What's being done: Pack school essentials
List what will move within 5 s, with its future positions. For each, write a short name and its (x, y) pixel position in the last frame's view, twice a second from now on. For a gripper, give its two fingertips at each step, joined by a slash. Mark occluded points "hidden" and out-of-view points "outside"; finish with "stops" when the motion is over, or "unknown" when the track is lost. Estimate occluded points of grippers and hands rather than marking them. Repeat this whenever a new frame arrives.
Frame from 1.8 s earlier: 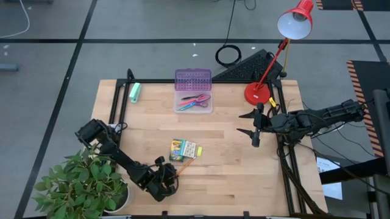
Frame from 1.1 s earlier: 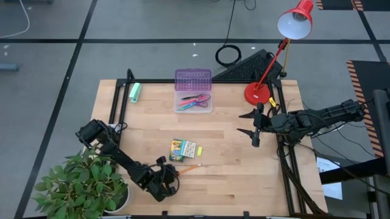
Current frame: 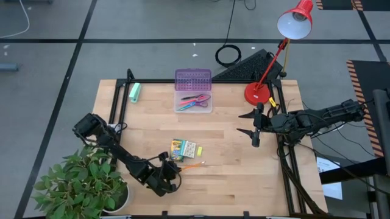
orange pencil: (190, 167) (199, 161) (207, 152) (213, 142) (211, 122) (203, 103) (198, 98) (194, 95) (193, 99) stops
robot's left gripper: (181, 169)/(182, 170) (190, 164)/(190, 166) (199, 154)/(199, 155) (204, 145)/(204, 146) (202, 124)/(202, 125) (194, 107)/(194, 108) (189, 101)/(189, 102) (187, 96)/(187, 97) (189, 101)/(189, 102) (188, 101)/(189, 103) (189, 99)/(192, 103)

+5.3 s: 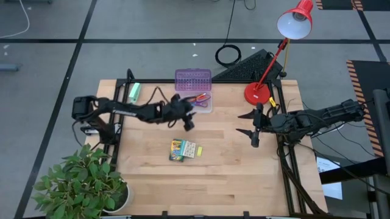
robot's left gripper: (194, 107)/(196, 112) (191, 131)/(194, 136) (184, 138)/(187, 143) (178, 136)/(181, 142) (179, 138)/(185, 147) (180, 137)/(190, 146) (181, 138)/(191, 148) (182, 138)/(192, 147) (184, 139)/(191, 146) (186, 141)/(189, 144) (188, 142)/(188, 142)
robot's right gripper: (236, 129)/(238, 118) (225, 131)/(227, 120) (207, 137)/(207, 127) (198, 142)/(198, 132) stops

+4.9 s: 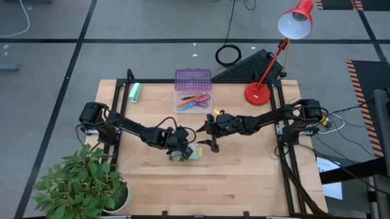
yellow eraser: (200, 151) (201, 152) (201, 152) (202, 152) (202, 152) (202, 152) (202, 152) (202, 147) (202, 142) (203, 137) (203, 137)
robot's left gripper: (188, 142)/(188, 142) (190, 142)/(190, 142) (190, 142)/(190, 142) (194, 145)/(196, 150) (193, 158)/(194, 165) (201, 153)/(202, 162) (191, 151)/(192, 156) (193, 152)/(194, 156) (189, 151)/(190, 155) (193, 148)/(194, 152) (190, 148)/(191, 152)
robot's right gripper: (197, 142)/(196, 132) (197, 142)/(196, 132) (199, 145)/(198, 135) (202, 155)/(199, 145) (207, 155)/(206, 148) (205, 160)/(204, 152) (201, 163)/(201, 160) (201, 158)/(201, 157) (202, 145)/(202, 145) (205, 143)/(205, 143) (205, 153)/(205, 152)

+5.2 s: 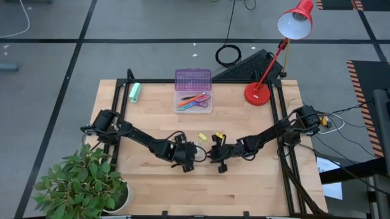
white and teal patterned box: (195, 153) (197, 160) (194, 161) (197, 161) (199, 162) stops
robot's left gripper: (192, 149)/(193, 154) (195, 161)/(195, 165) (195, 157)/(195, 162) (195, 154)/(195, 159) (196, 156)/(196, 160) (200, 157)/(199, 161) stops
robot's right gripper: (205, 156)/(205, 154) (212, 163)/(208, 157) (208, 165)/(203, 158) (207, 165)/(202, 159) (209, 163)/(203, 157) (210, 158)/(205, 155) (211, 160)/(207, 158) stops

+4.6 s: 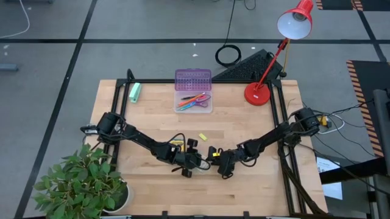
robot's left gripper: (200, 156)/(199, 160) (200, 156)/(199, 160) (200, 156)/(199, 160) (200, 156)/(199, 160) (199, 155)/(199, 159) (199, 163)/(198, 170) (200, 158)/(201, 173) (200, 156)/(201, 167) (199, 161)/(199, 163) (198, 161)/(198, 161) (200, 159)/(200, 159)
robot's right gripper: (211, 165)/(206, 161) (212, 162)/(207, 159) (211, 160)/(207, 158) (210, 159)/(208, 158) (209, 160)/(209, 160) (208, 159)/(207, 159) (207, 161)/(207, 160) (207, 160)/(206, 159) (206, 160)/(206, 159) (209, 163)/(205, 151) (206, 162)/(204, 149)

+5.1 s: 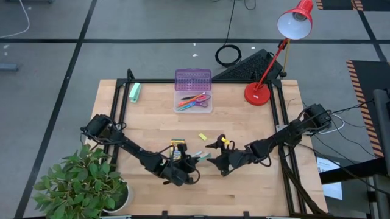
white and teal patterned box: (200, 157) (200, 156) (200, 156) (200, 156) (199, 149) (200, 122) (203, 96) (203, 95) (204, 95) (205, 96) (204, 99)
robot's left gripper: (200, 158)/(200, 159) (200, 158)/(200, 159) (200, 159)/(200, 159) (200, 159)/(200, 159) (197, 152)/(199, 159) (178, 137)/(182, 145) (175, 125)/(179, 131) (179, 118)/(183, 124) (183, 119)/(186, 126) stops
robot's right gripper: (207, 160)/(205, 147) (208, 155)/(207, 149) (209, 153)/(209, 153) (209, 154)/(209, 154) (209, 153)/(209, 153) (209, 127)/(209, 127) (213, 93)/(213, 92) (211, 97)/(211, 97) (211, 97)/(211, 97) (211, 98)/(211, 98) (211, 102)/(211, 100)

